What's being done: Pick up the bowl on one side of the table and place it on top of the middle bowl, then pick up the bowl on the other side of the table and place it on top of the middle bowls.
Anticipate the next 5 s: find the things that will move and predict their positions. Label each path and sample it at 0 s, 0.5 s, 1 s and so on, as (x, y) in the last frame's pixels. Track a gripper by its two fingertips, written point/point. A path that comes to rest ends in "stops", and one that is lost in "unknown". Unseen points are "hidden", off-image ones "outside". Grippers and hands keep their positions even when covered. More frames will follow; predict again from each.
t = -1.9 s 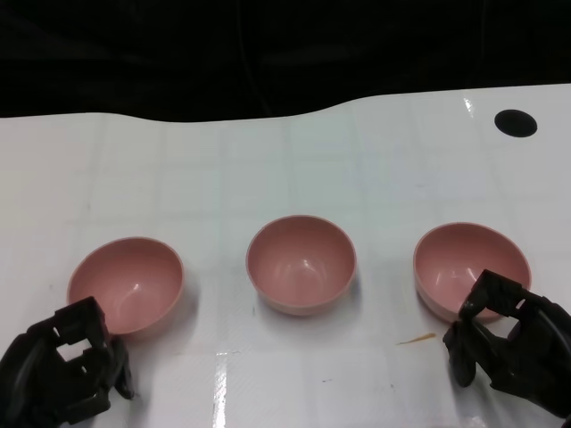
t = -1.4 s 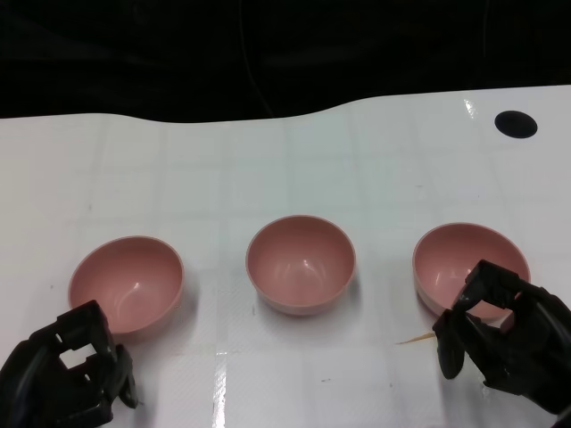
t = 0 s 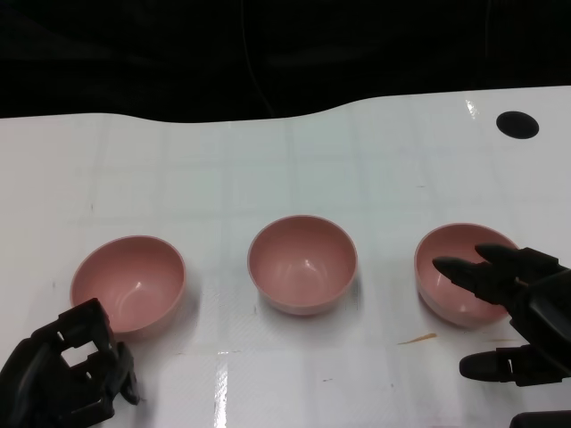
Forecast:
pink bowl: (472, 274) (472, 274) (485, 254) (476, 253) (458, 247) (414, 197) (352, 168) (298, 176) (297, 190) (296, 204) (301, 218)
left gripper: (137, 402)/(117, 359) (137, 400)/(117, 358) (137, 400)/(117, 358) (141, 398)/(121, 355) (147, 394)/(126, 350) stops
right gripper: (461, 366)/(434, 261) (458, 357)/(433, 256) (462, 341)/(443, 262) (455, 311)/(446, 272) (443, 305)/(441, 273) (409, 260)/(405, 230) (358, 237)/(350, 209) (313, 248)/(301, 222) (314, 260)/(301, 236) (314, 272)/(301, 250) (319, 285)/(305, 262)

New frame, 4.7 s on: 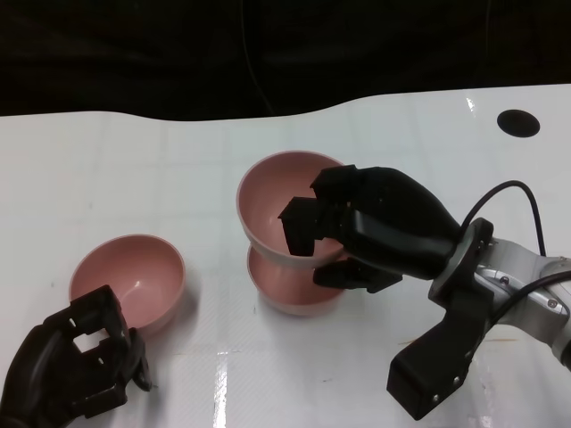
pink bowl: (295, 210) (304, 224) (306, 236) (306, 250) (304, 259) (299, 258) (294, 255) stops
right gripper: (314, 277)/(301, 255) (322, 289)/(308, 266) (324, 301)/(310, 279) (324, 313)/(309, 291) (321, 321)/(306, 298) (320, 328)/(288, 284) (325, 339)/(262, 259) (327, 336)/(270, 241) (367, 285)/(331, 169) (397, 306)/(363, 213) (427, 326)/(396, 256)

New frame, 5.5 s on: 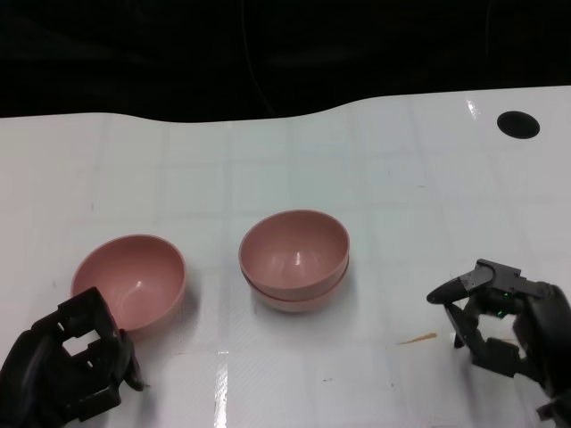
pink bowl: (128, 287) (128, 287) (128, 287) (128, 287) (128, 287) (128, 286) (129, 279) (131, 271) (134, 260) (146, 229) (158, 198)
left gripper: (140, 389)/(119, 348) (129, 355)/(128, 328) (119, 321)/(137, 308) (133, 305)/(153, 267) (146, 323)/(155, 248) (153, 327)/(166, 244) (151, 322)/(168, 253) (149, 316)/(171, 262) (150, 307)/(174, 265) (163, 283)/(181, 246) (176, 258)/(188, 227)
right gripper: (457, 346)/(428, 299) (459, 357)/(444, 300) (462, 368)/(460, 302) (465, 370)/(468, 300) (461, 369)/(462, 298) (451, 369)/(451, 299) (449, 368)/(449, 299) (446, 368)/(447, 298) (444, 368)/(445, 298) (444, 370)/(445, 301) (444, 372)/(445, 303)

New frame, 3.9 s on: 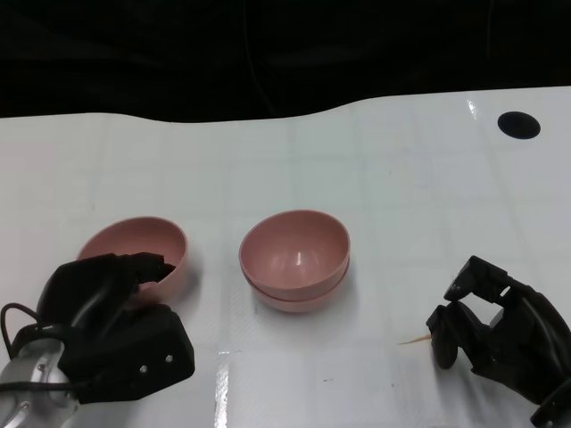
pink bowl: (132, 266) (144, 235) (156, 204) (168, 174) (244, 147) (299, 177) (313, 196) (312, 212) (306, 219) (296, 231) (297, 232)
left gripper: (147, 312)/(173, 268) (160, 288)/(180, 249) (173, 263)/(187, 230) (186, 239)/(194, 211) (254, 215)/(266, 187) (297, 242)/(314, 217) (309, 259)/(326, 235) (307, 273)/(324, 250) (302, 281)/(319, 257) (293, 289)/(310, 264) (294, 289)/(311, 264)

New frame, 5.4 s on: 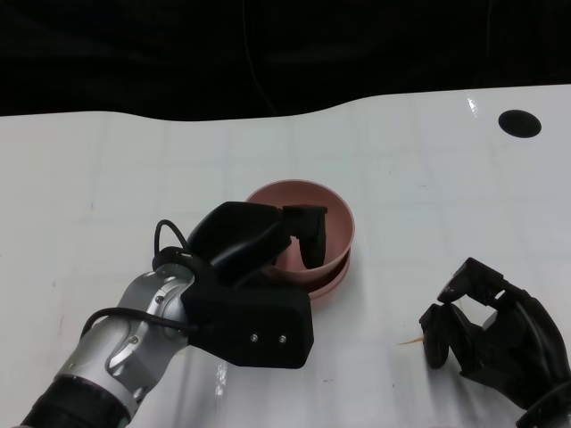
pink bowl: (298, 233) (295, 232) (295, 240) (294, 245) stops
left gripper: (296, 291)/(313, 267) (297, 293)/(313, 272) (305, 296)/(322, 255) (310, 297)/(327, 246) (314, 294)/(329, 241) (304, 292)/(312, 238) (271, 296)/(266, 245) (238, 299)/(219, 251) (196, 334)/(168, 289) (151, 400)/(121, 358) (148, 406)/(119, 363)
right gripper: (435, 367)/(439, 300) (436, 371)/(441, 303) (438, 370)/(443, 303) (439, 370)/(444, 303) (441, 370)/(445, 303) (442, 371)/(447, 304) (444, 373)/(449, 305) (446, 375)/(450, 307) (448, 377)/(453, 309) (452, 379)/(456, 312) (453, 381)/(457, 314)

